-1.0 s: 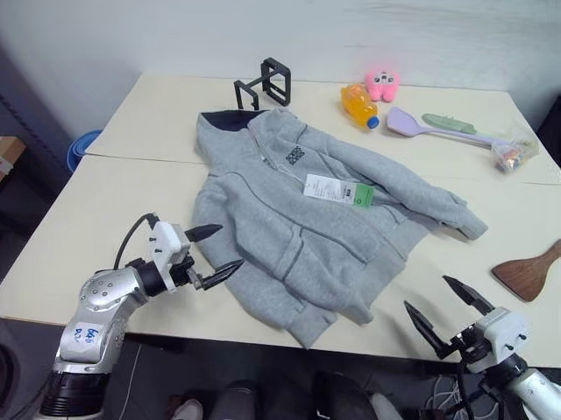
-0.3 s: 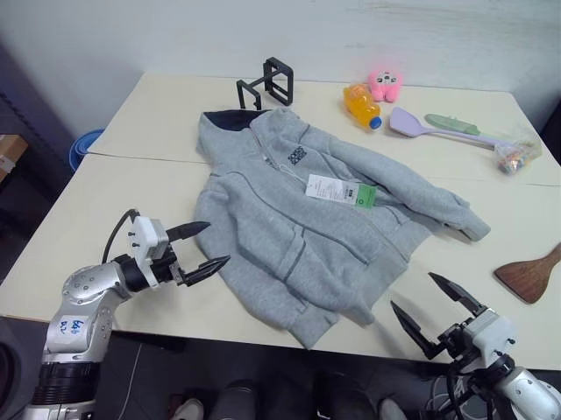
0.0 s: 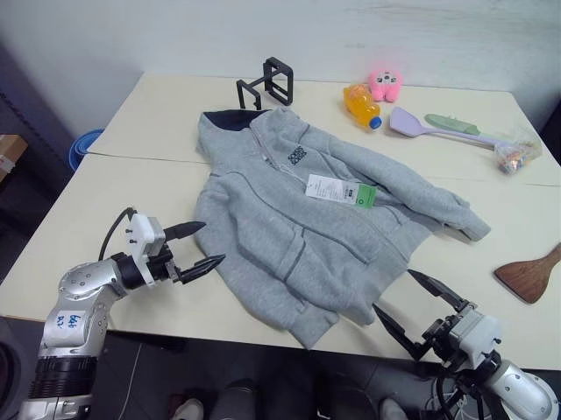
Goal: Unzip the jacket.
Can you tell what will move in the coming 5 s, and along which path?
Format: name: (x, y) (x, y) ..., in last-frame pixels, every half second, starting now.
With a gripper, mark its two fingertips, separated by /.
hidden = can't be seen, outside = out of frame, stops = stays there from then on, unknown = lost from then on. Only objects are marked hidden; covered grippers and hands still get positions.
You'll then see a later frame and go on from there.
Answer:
grey hooded jacket: (319, 217) (321, 215) (321, 215) (311, 238) (302, 255) (303, 260) (300, 263) (303, 270) (314, 294) (317, 295) (320, 297)
white and green paper tag: (341, 191) (344, 189) (344, 188) (337, 200) (338, 218) (343, 224) (337, 224) (332, 230) (339, 254) stops
left gripper: (206, 224)/(225, 255) (183, 172)/(210, 181) (224, 192)/(227, 192) (214, 265)/(215, 268) (197, 317)/(199, 325) (188, 272)/(191, 300) (212, 260)/(203, 297) (196, 291)/(196, 301) (206, 337)/(209, 351) (233, 304)/(236, 329) (260, 271)/(263, 308)
right gripper: (373, 304)/(408, 270) (340, 275)/(373, 232) (330, 242)/(370, 199) (353, 264)/(386, 223) (383, 304)/(406, 266) (375, 327)/(392, 284) (361, 346)/(369, 302) (415, 338)/(414, 324) (456, 343)/(456, 339) (405, 314)/(404, 293) (355, 285)/(352, 247)

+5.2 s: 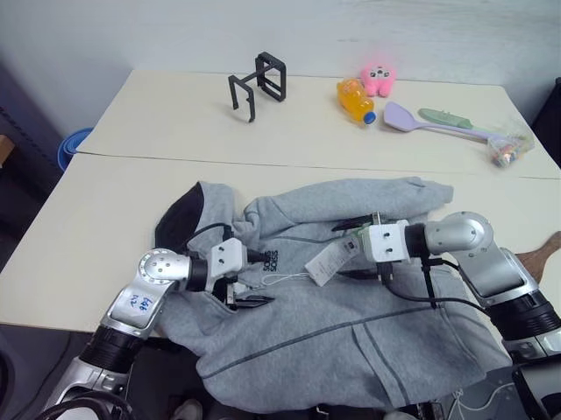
white and green paper tag: (339, 254) (333, 249) (329, 250) (330, 252) (327, 241) (323, 239) (346, 231) (382, 217) (466, 202) (540, 194) (537, 209)
left gripper: (271, 257)/(274, 299) (273, 257)/(279, 297) (272, 257)/(279, 297) (272, 258)/(279, 298) (270, 260)/(277, 300) (269, 260)/(276, 300) (270, 259)/(278, 299) (272, 258)/(281, 297) (272, 258)/(282, 297) (268, 263)/(274, 305) (265, 270)/(270, 310)
right gripper: (335, 273)/(331, 229) (324, 263)/(322, 230) (317, 258)/(318, 241) (320, 258)/(323, 242) (326, 254)/(333, 226) (322, 252)/(329, 220) (339, 241)/(343, 216) (375, 224)/(374, 212) (457, 206)/(456, 198) outside (526, 221)/(535, 211)

